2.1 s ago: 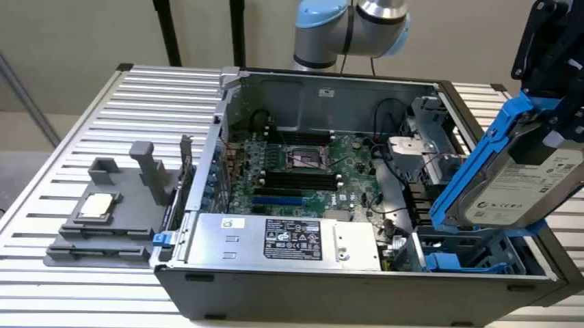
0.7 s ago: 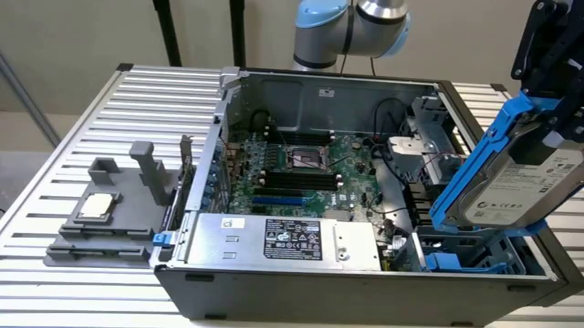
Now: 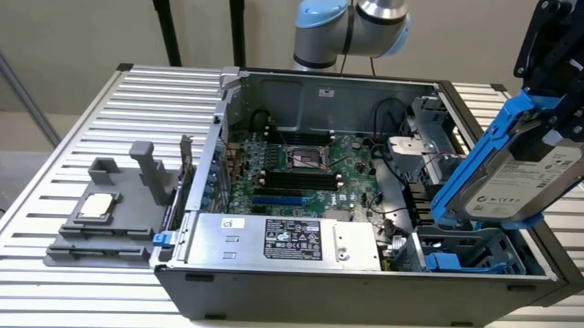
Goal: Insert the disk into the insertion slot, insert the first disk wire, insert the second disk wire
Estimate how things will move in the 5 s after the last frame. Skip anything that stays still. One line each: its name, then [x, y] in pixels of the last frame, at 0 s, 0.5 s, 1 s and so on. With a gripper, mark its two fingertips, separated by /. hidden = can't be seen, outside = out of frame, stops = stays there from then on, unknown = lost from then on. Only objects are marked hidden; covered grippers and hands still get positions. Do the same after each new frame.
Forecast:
hard disk in blue caddy: [515, 166] [517, 176] [515, 183] [510, 190] [508, 193] [506, 196] [504, 199] [502, 202] stops
gripper: [512, 133]/[526, 151] [518, 141]/[531, 160] [515, 152]/[528, 172] [510, 159]/[522, 179] [506, 164]/[518, 184] [504, 167]/[516, 187] [503, 171]/[515, 191] [500, 174]/[512, 194] [498, 176]/[510, 195] stops

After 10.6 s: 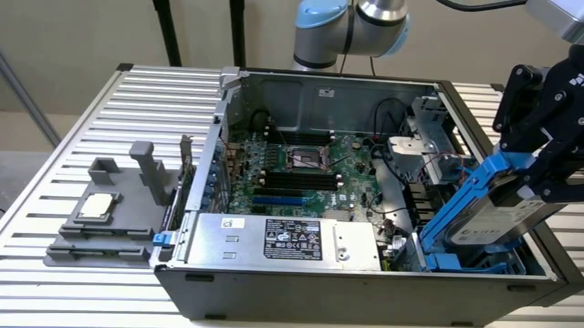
hard disk in blue caddy: [495, 204] [493, 205] [491, 207] [490, 207] [489, 208] [487, 210] [485, 211] [483, 213] [481, 214] [474, 225] [458, 248]
gripper: [493, 177]/[504, 197] [491, 179]/[503, 199] [489, 180]/[501, 200] [488, 181]/[499, 200] [486, 182]/[497, 201] [484, 184]/[494, 203] [481, 186]/[492, 205] [479, 188]/[489, 207] [477, 189]/[487, 208] stops

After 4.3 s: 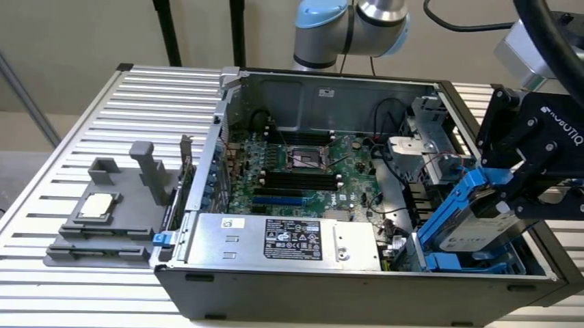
hard disk in blue caddy: [480, 215] [465, 239] [455, 253] stops
gripper: [476, 189]/[485, 208] [474, 187]/[486, 212] [474, 186]/[487, 211] [474, 185]/[487, 210] [476, 189]/[484, 206] [476, 189]/[484, 206] [476, 189]/[484, 206] [483, 188]/[492, 204] [483, 190]/[492, 206] [489, 189]/[498, 205] [498, 191]/[506, 206]

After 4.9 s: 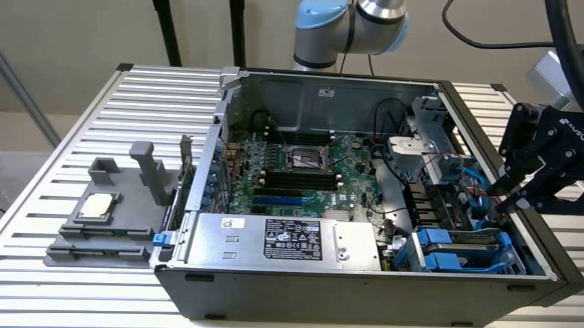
gripper: [496, 191]/[505, 206] [496, 195]/[504, 210] [491, 199]/[500, 214] [479, 196]/[486, 210] [473, 188]/[485, 210] [471, 186]/[486, 214] [468, 189]/[483, 217] [468, 195]/[483, 224] [474, 205]/[490, 236] [477, 209]/[494, 241] [484, 207]/[501, 239]

